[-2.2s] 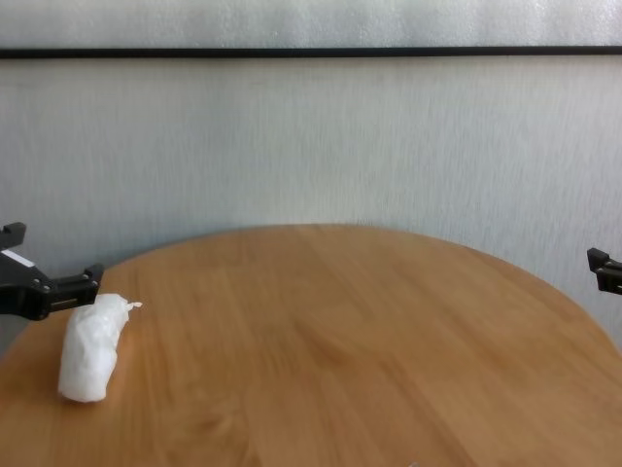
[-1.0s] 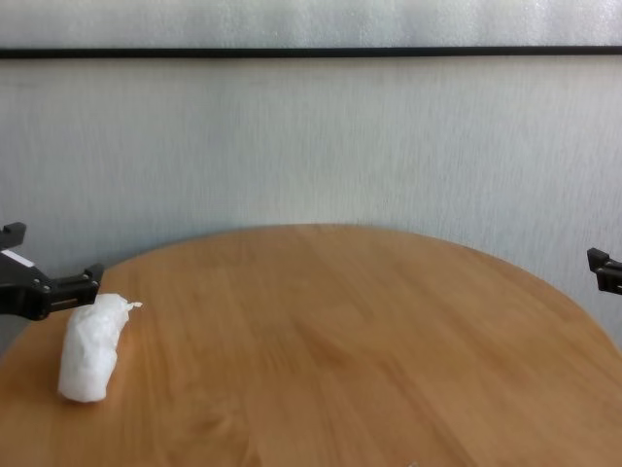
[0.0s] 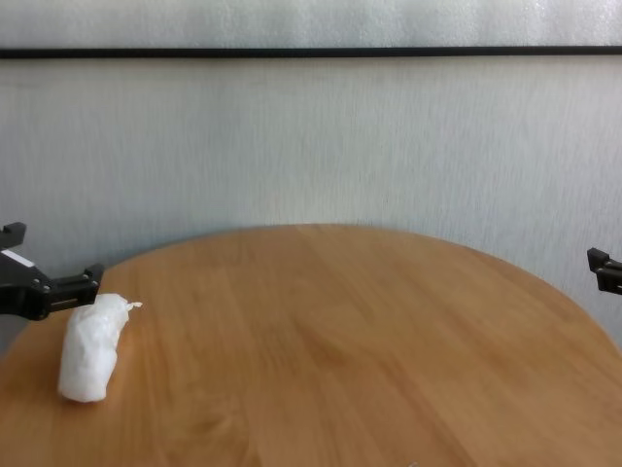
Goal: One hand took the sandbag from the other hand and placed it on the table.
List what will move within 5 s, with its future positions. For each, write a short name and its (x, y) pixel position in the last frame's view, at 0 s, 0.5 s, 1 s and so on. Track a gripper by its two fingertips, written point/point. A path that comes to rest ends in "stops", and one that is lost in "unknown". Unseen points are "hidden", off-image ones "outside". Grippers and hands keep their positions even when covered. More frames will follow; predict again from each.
robot's left gripper: (22, 214)/(95, 252) (22, 214)/(95, 252) (27, 220)/(99, 259) (32, 237)/(103, 273) (31, 263)/(103, 287) (37, 294)/(112, 307) (37, 317)/(113, 329) (41, 325)/(117, 336) (49, 332)/(124, 344) (53, 338)/(127, 350) (50, 342)/(124, 353)

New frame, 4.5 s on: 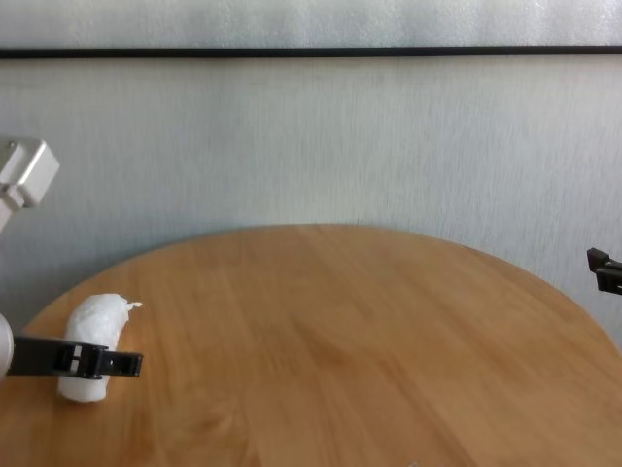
robot's left gripper: (53, 338)/(127, 350) (50, 342)/(124, 353) (50, 342)/(124, 353) (48, 342)/(122, 353) (40, 341)/(115, 354) (34, 340)/(109, 355) (36, 341)/(107, 356) (45, 342)/(101, 354) (52, 343)/(93, 351) (55, 343)/(90, 350) (57, 343)/(88, 349)

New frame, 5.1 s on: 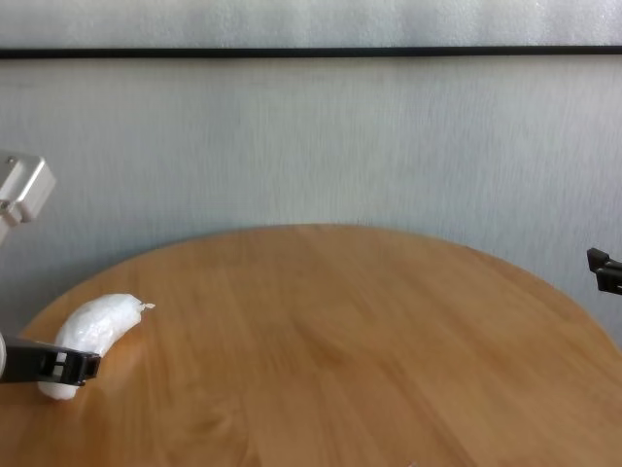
white plastic sandbag: (90, 341) (90, 341) (96, 336) (106, 326) (119, 303) (138, 266) (171, 231) (202, 209) (237, 184) (294, 163) (329, 154)
robot's left gripper: (58, 343)/(87, 349) (58, 343)/(87, 349) (61, 340)/(90, 346) (74, 325)/(102, 331) (87, 303)/(115, 309) (107, 266)/(134, 273) (136, 236)/(163, 244) (168, 214)/(195, 223) (203, 188)/(230, 198) (253, 164)/(279, 178) (292, 154)/(318, 171)

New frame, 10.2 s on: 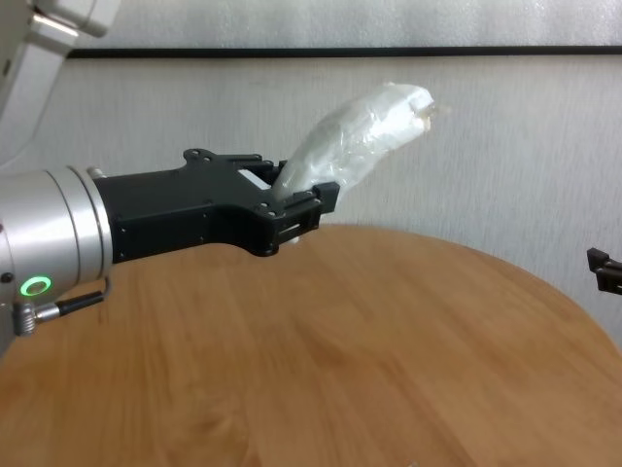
robot's right gripper: (583, 254)/outside (586, 249)/outside (593, 235)/outside (592, 225)/outside (579, 217)/outside (561, 202)/(618, 213) (543, 180)/(596, 197) (516, 136)/(565, 160) (481, 114)/(524, 149) (426, 119)/(468, 160) (397, 120)/(440, 168)

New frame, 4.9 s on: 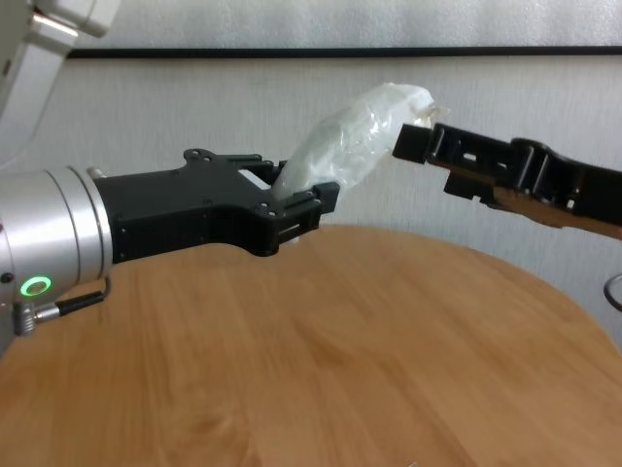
robot's right gripper: (400, 123)/(443, 168) (391, 104)/(429, 163) (371, 89)/(407, 155) (357, 79)/(392, 149) (346, 73)/(381, 145) (340, 75)/(375, 145) (342, 80)/(372, 141) (347, 88)/(369, 133) stops

